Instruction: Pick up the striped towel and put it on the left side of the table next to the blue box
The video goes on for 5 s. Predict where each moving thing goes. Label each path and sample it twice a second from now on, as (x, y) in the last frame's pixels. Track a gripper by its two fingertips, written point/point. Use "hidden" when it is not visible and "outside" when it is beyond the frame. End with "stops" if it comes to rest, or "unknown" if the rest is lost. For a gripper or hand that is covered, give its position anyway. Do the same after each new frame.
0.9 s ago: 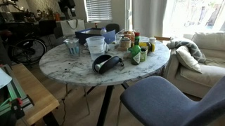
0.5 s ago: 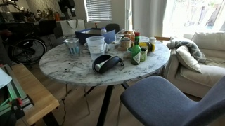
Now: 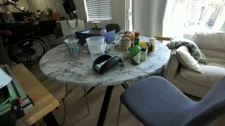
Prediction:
grey and white striped towel: (99, 47) (99, 47) (99, 47) (99, 47) (99, 47) (99, 47) (99, 47) (99, 47) (100, 41) (102, 34) (100, 29)
gripper: (76, 18)/(73, 20) (85, 25)/(84, 23) (89, 24)/(90, 22) (90, 30)/(95, 28) (87, 36)/(95, 36) (89, 35)/(97, 35) (96, 38)/(102, 37) (100, 41)/(104, 41) (102, 39)/(102, 39) (102, 22)/(102, 22) (101, 12)/(102, 12)

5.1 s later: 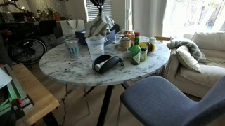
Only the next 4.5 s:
grey and white striped towel: (100, 27) (85, 12) (75, 4) (71, 6) (66, 11) (60, 16) (59, 19) (65, 24) (68, 31) (71, 37)
gripper: (101, 12)/(101, 12) outside outside outside outside outside (55, 1)/(56, 1) (63, 9)/(63, 9) (70, 14)/(70, 13) (72, 13)/(73, 11)

